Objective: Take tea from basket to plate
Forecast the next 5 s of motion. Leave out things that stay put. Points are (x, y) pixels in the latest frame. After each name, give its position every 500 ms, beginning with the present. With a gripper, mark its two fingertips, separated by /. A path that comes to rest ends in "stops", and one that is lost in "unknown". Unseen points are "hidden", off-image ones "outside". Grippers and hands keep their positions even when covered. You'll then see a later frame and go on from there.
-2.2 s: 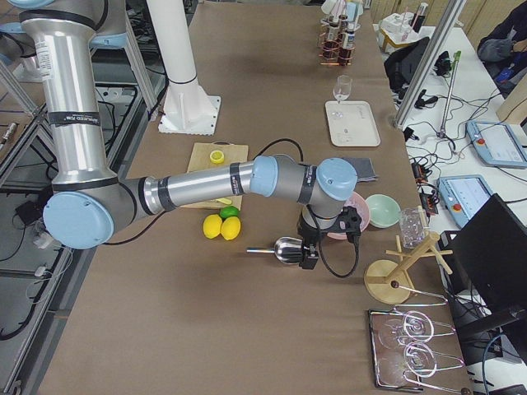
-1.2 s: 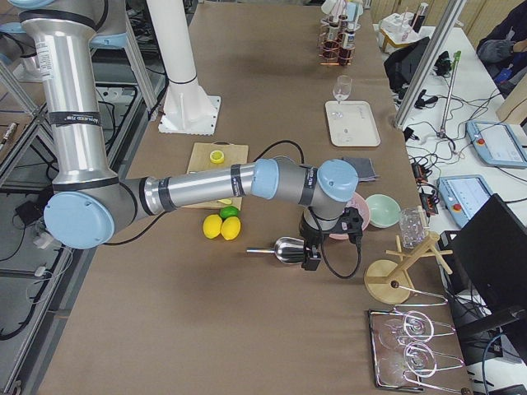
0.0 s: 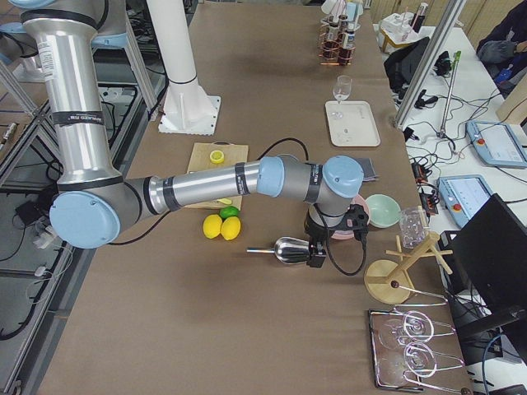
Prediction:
robot's left gripper: outside outside outside outside outside outside outside outside/(356, 0) (340, 3)/(355, 4) (342, 5)/(349, 5) (342, 1)/(346, 1)

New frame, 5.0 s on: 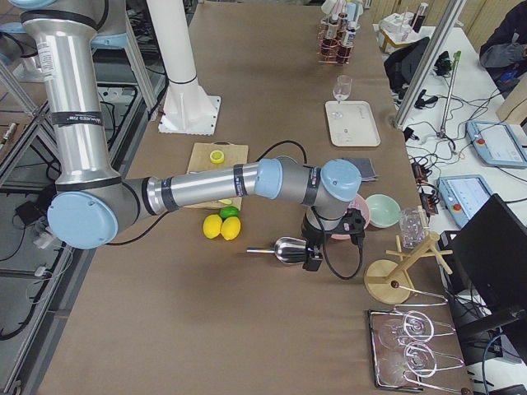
copper wire basket: (335, 42) (333, 32) (329, 24) (302, 26) (290, 39) (278, 53) (274, 63) (270, 73) (268, 80) (266, 86) (263, 90)
tea bottle: (346, 44) (344, 34) (339, 26) (312, 28) (300, 42) (290, 56) (285, 67) (281, 77) (278, 84) (276, 91) (272, 96)
tea bottle: (329, 37) (326, 27) (321, 18) (294, 19) (283, 32) (272, 46) (267, 57) (262, 67) (261, 73) (260, 80) (257, 84)
tea bottle: (346, 31) (344, 21) (339, 12) (313, 12) (303, 25) (292, 37) (286, 48) (282, 58) (281, 65) (281, 72) (279, 77)
robot's left gripper: (342, 1)/(346, 1) outside outside outside outside (281, 7)/(286, 7) (276, 23)/(281, 22) (273, 32)/(278, 31) (268, 39)/(273, 38) (264, 43)/(269, 42) (263, 48)/(268, 48)
robot's right gripper: (305, 239)/(307, 267) (307, 239)/(309, 268) (308, 237)/(310, 266) (308, 237)/(310, 266) (308, 236)/(311, 265) (308, 236)/(311, 264) stops

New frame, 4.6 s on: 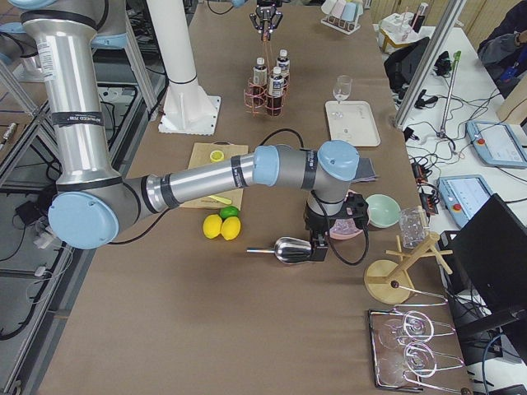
copper wire basket: (266, 87) (263, 91) (259, 95) (258, 97) (260, 99) (263, 100) stops
tea bottle: (275, 92) (271, 96) (266, 101) (264, 104) (266, 105) stops
tea bottle: (259, 81) (256, 85) (253, 88) (251, 90) (253, 92) stops
tea bottle: (281, 73) (278, 78) (276, 82) (275, 86) (278, 88) (281, 89) stops
robot's left gripper: (263, 44)/(268, 43) (263, 48)/(268, 48) (264, 54)/(269, 53) (265, 56)/(270, 55) (266, 57)/(271, 57) stops
robot's right gripper: (309, 232)/(313, 260) (308, 232)/(312, 261) (308, 232)/(312, 261) (309, 232)/(313, 260) (308, 232)/(312, 260) (317, 216)/(321, 241) (320, 184)/(321, 206) (311, 141)/(310, 161) (304, 108)/(296, 124) (296, 91)/(283, 104) (289, 83)/(275, 93)

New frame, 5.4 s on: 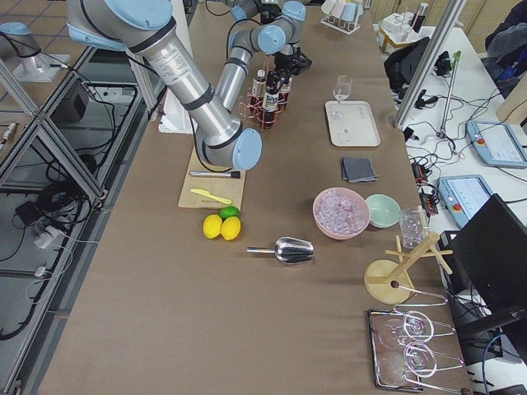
copper wire basket: (263, 101) (263, 101) (263, 101) (263, 101) (263, 101) (264, 100) (265, 99) (266, 97) (270, 88) (274, 75) (278, 63)
tea bottle: (269, 106) (269, 106) (269, 104) (268, 102) (267, 99) (271, 96) (283, 95) (294, 93) (314, 100) (337, 109) (350, 115)
tea bottle: (257, 94) (257, 94) (257, 94) (257, 94) (257, 94) (258, 93) (260, 93) (261, 92) (265, 82) (269, 70) (273, 59)
tea bottle: (282, 90) (282, 90) (282, 90) (282, 89) (282, 89) (283, 89) (283, 88) (284, 88) (288, 80) (293, 69) (296, 58)
robot's left gripper: (268, 58)/(273, 58) (269, 58)/(274, 57) (270, 57)/(274, 56) (270, 57)/(275, 56) (269, 57)/(274, 56) (270, 57)/(274, 56) (270, 57)/(275, 56) (271, 56)/(275, 55) (273, 49)/(278, 48) (278, 35)/(283, 34) (283, 17)/(288, 16)
robot's right gripper: (285, 86)/(272, 94) (282, 85)/(270, 92) (277, 87)/(269, 92) (274, 88)/(269, 91) (270, 84)/(265, 87) (269, 73)/(265, 77) (278, 70)/(275, 73) (295, 70)/(292, 74) (320, 79)/(318, 83) (346, 90)/(344, 94) (356, 97)/(354, 102)

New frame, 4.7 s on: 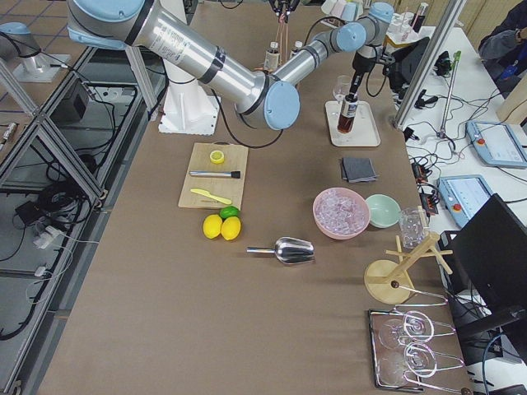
copper wire basket: (276, 69) (280, 59) (285, 49) (292, 46) (300, 44) (307, 42) (314, 42) (320, 41) (324, 39) (328, 38) (330, 37)
tea bottle: (271, 64) (274, 54) (278, 45) (286, 43) (295, 40) (302, 39) (309, 37) (315, 36) (319, 35) (322, 34) (323, 34)
tea bottle: (295, 63) (297, 53) (301, 43) (309, 41) (318, 39) (324, 38) (329, 36) (333, 34) (335, 33) stops
robot's left gripper: (281, 26)/(285, 26) (286, 10)/(290, 10) (287, 6)/(292, 5) (293, 6)/(297, 5) (307, 3)/(311, 2) (316, 0)/outside outside (328, 1)/(332, 1) outside outside outside
robot's right gripper: (352, 94)/(350, 98) (358, 100)/(357, 105) (359, 102)/(358, 107) (359, 103)/(358, 108) (358, 101)/(357, 107) (359, 87)/(356, 99) (351, 76)/(348, 88) (342, 78)/(339, 92) (322, 96)/(321, 112) (309, 128)/(310, 148) (288, 167)/(290, 192)

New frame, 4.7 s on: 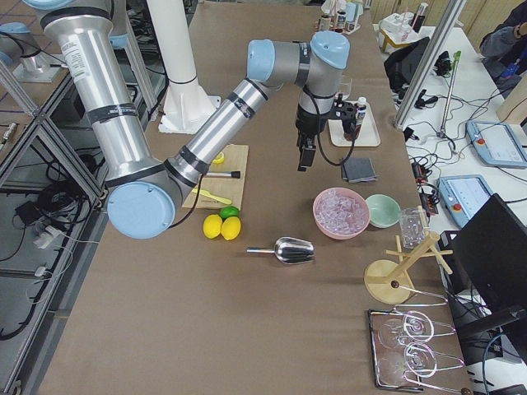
robot's right gripper: (300, 147)/(302, 169) (283, 175)/(285, 200) (282, 178)/(283, 204) (283, 178)/(285, 204) (283, 179)/(285, 205) (283, 178)/(285, 204) (283, 177)/(285, 203) (283, 179)/(285, 205) (285, 189)/(288, 215) (283, 214)/(285, 241) (279, 236)/(282, 264)

